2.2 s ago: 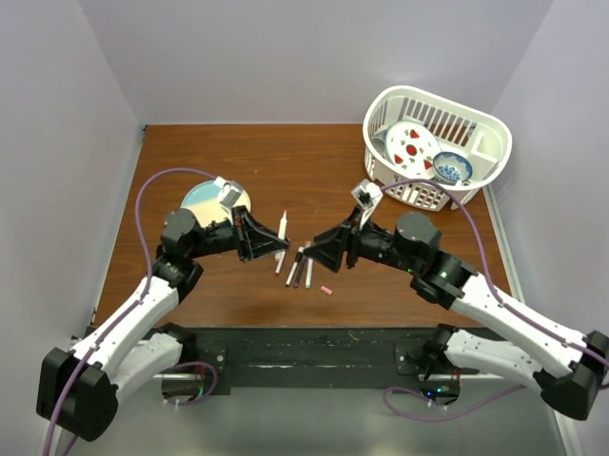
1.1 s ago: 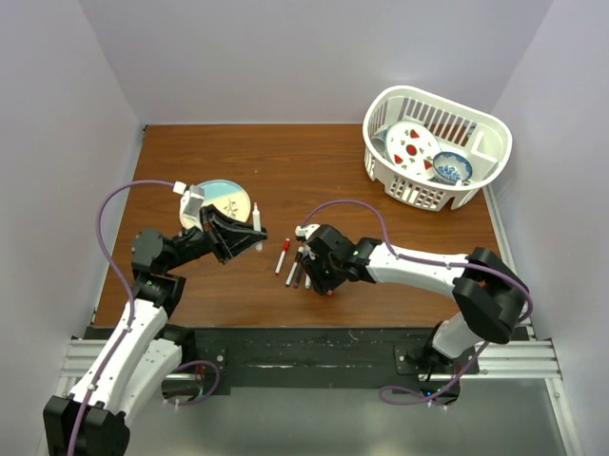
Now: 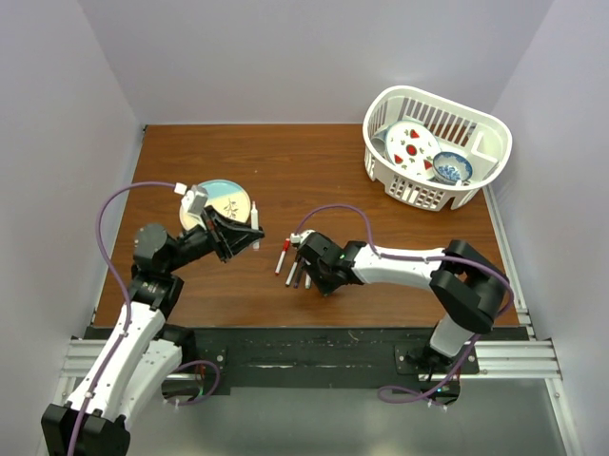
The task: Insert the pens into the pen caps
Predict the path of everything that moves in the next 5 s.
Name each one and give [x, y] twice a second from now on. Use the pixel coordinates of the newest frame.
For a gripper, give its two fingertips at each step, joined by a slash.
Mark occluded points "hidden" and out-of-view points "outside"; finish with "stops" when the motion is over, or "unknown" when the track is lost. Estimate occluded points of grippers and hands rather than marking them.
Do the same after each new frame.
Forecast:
white marker pen: [255, 226] [276, 248] [282, 253] stops
pink pen cap: hidden [303, 224] [300, 216] [293, 213] [287, 217] [286, 221] [287, 222] [287, 222] [287, 220] [286, 225] [286, 229]
robot's left gripper: [262, 230]/[262, 231] [281, 254]/[281, 255] [289, 258]/[289, 259] [290, 260]/[290, 261] stops
robot's right gripper: [322, 287]/[322, 287] [304, 240]/[305, 240] [305, 211]/[305, 211] [291, 212]/[291, 212] [287, 215]/[287, 215] [287, 220]/[287, 220] [287, 222]/[288, 221] [288, 221]/[288, 221] [287, 217]/[287, 217] [287, 224]/[287, 224] [289, 234]/[289, 234]

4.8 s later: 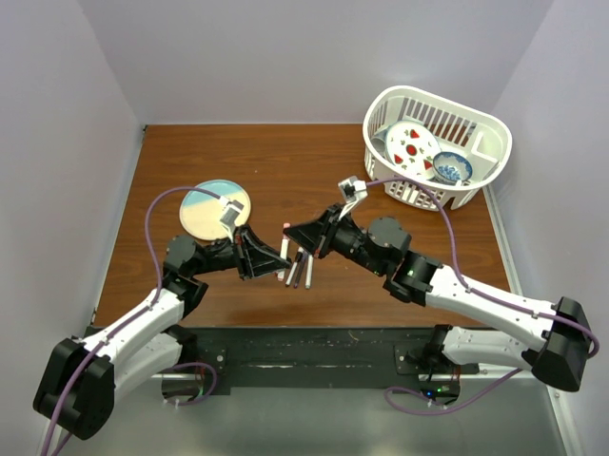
white marker pen: [284, 256] [284, 250] [282, 252] [281, 257] [281, 258] [285, 258] [287, 258] [285, 253] [281, 243] [278, 231] [273, 227]
pink pen cap: [285, 231] [287, 226] hidden hidden hidden hidden hidden hidden hidden hidden [279, 206]
robot's left gripper: [290, 262]/[290, 263] [293, 254]/[293, 255] [290, 259]/[289, 259] [288, 262]/[288, 263] [288, 264]/[288, 265] [292, 264]/[292, 265] [293, 264]/[293, 265] [290, 258]/[289, 259] [285, 254]/[284, 255] [282, 253]/[282, 254] [275, 219]/[276, 220]
robot's right gripper: [286, 229]/[287, 229] [284, 242]/[291, 238] [276, 221]/[288, 211] [262, 223]/[270, 215] [263, 224]/[266, 221] [269, 229]/[270, 228] [275, 233]/[276, 232] [272, 228]/[273, 227] [266, 226]/[267, 225] [267, 223]/[268, 222] [280, 237]/[294, 232]

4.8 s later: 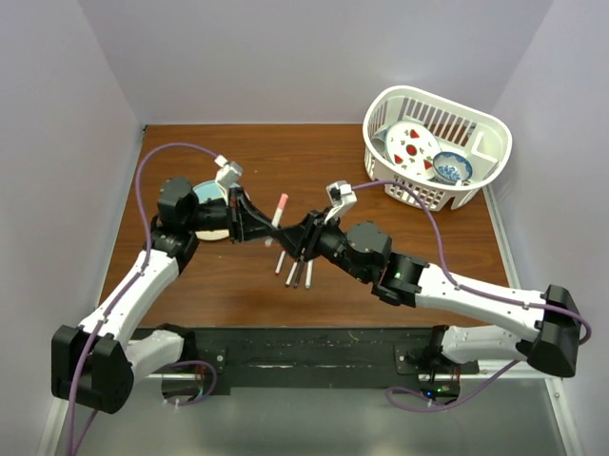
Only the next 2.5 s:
white marker pen: [276, 222] [265, 236] [265, 254] [269, 261] stops
pink pen cap: [283, 201] [270, 216] [269, 235] [270, 243] stops
robot's left gripper: [280, 230]/[280, 231] [262, 225]/[263, 225] [264, 266]/[265, 266] [258, 263]/[274, 262] [268, 220]/[284, 233] [264, 223]/[280, 245]
robot's right gripper: [273, 231]/[282, 228] [304, 244]/[324, 236] [320, 253]/[342, 244] [323, 251]/[345, 242] [332, 255]/[360, 246] [337, 251]/[369, 246]

